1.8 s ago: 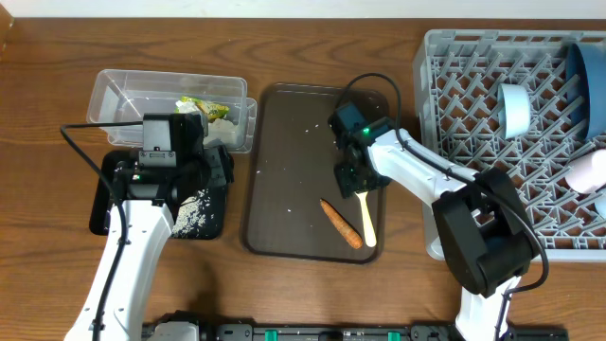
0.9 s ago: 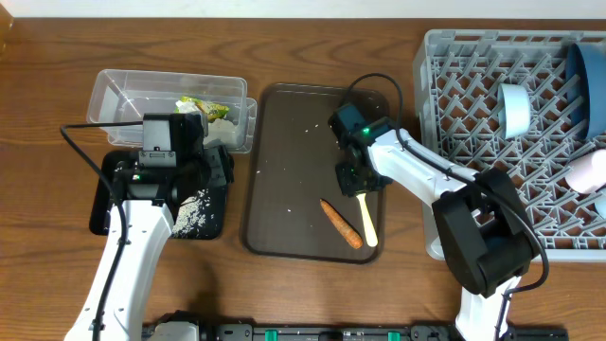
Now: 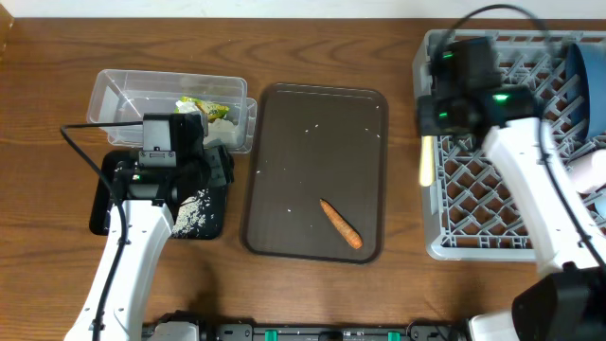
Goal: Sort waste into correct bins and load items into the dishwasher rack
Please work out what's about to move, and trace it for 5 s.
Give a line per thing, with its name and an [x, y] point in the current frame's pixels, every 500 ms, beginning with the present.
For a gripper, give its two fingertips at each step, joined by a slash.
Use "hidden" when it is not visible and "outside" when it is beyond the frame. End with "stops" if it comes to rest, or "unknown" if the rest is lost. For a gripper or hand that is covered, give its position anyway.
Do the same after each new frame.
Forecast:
yellow plastic spoon: [427, 148] [455, 163] [451, 176] stops
robot's left gripper: [208, 165]/[232, 160] [208, 165]/[232, 160] [208, 165]/[232, 160] [212, 164]/[237, 160] [277, 180]/[312, 171] [318, 212]/[351, 193] [334, 229]/[369, 208] [329, 227]/[365, 205] [330, 227]/[362, 205] [335, 224]/[352, 213] [338, 223]/[349, 216]
robot's right gripper: [424, 116]/[437, 116] [453, 130]/[465, 130] [440, 147]/[459, 148] [436, 141]/[466, 140] [437, 130]/[468, 129] stops

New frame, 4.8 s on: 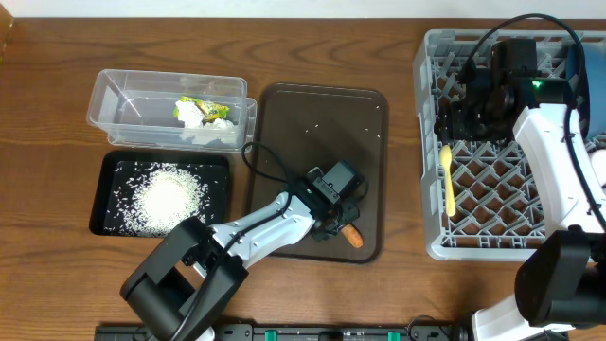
orange carrot: [343, 224] [345, 224] [333, 213] [259, 186] [184, 173] [151, 194] [149, 199] hidden hidden hidden hidden
robot's left gripper: [336, 224]/[351, 214] [338, 222]/[348, 216] [329, 209]/[335, 206] [279, 167]/[284, 164] [160, 169]/[164, 164] [144, 195]/[147, 190] [138, 202]/[149, 187] [150, 168]/[181, 151] [179, 226]/[221, 211] [170, 200]/[218, 198] [166, 204]/[217, 204]
robot's right gripper: [436, 129]/[467, 128] [436, 129]/[467, 128] [436, 129]/[467, 128] [436, 129]/[467, 128] [436, 129]/[467, 128] [436, 129]/[467, 128] [435, 128]/[468, 127] [424, 91]/[462, 86] [440, 112]/[486, 114] [452, 115]/[500, 117] [458, 150]/[511, 151]

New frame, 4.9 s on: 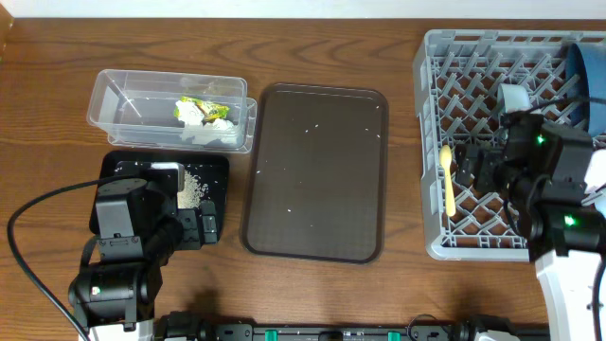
robot's left gripper: [166, 204]/[217, 205] [167, 204]/[217, 204] [167, 204]/[217, 204] [167, 204]/[217, 204] [167, 204]/[217, 204] [167, 204]/[217, 205] [167, 204]/[217, 205] [167, 204]/[217, 205] [167, 204]/[217, 205] [168, 204]/[218, 205] [171, 230]/[222, 233]
robot's right gripper: [457, 148]/[509, 149] [458, 151]/[511, 152] [458, 151]/[511, 152] [458, 152]/[511, 153] [453, 188]/[506, 188] [454, 184]/[510, 180] [458, 187]/[516, 184] [451, 194]/[506, 191] stops

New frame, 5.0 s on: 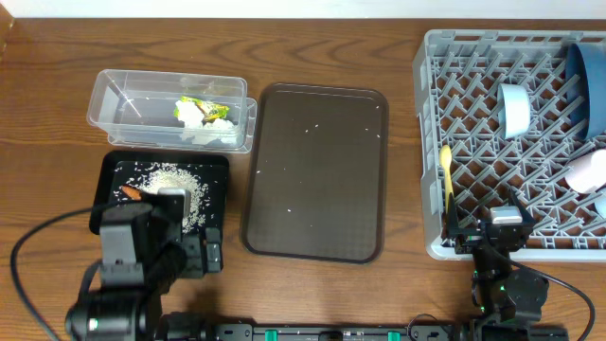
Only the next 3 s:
robot's left gripper: [171, 230]/[222, 233] [156, 219]/[210, 220] [159, 196]/[211, 196] [162, 191]/[213, 193] stops

